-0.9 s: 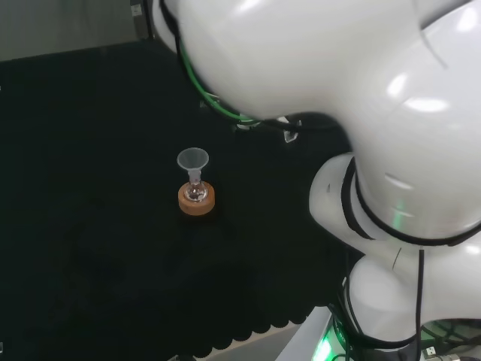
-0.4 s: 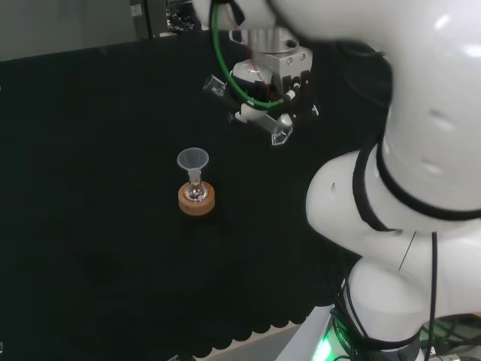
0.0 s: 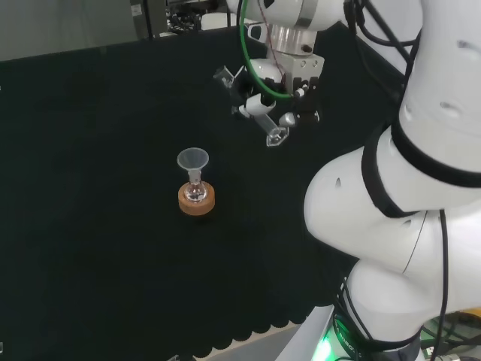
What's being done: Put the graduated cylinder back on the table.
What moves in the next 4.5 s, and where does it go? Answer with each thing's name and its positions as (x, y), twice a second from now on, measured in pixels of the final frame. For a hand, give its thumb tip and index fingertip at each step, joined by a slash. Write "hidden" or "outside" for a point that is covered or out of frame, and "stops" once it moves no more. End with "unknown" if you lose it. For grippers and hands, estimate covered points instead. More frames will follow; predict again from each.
clear glass graduated cylinder: (250, 105) (232, 90) (223, 85) (217, 86) (215, 93) (215, 96) stops
five-fingered robot hand: (234, 111)/(232, 87) (218, 93)/(217, 76) (211, 88)/(210, 74) (207, 88)/(206, 74) (204, 96)/(204, 81) (205, 99)/(206, 84) (208, 102)/(204, 87) (210, 102)/(204, 82) (212, 95)/(207, 70) (218, 82)/(214, 53)

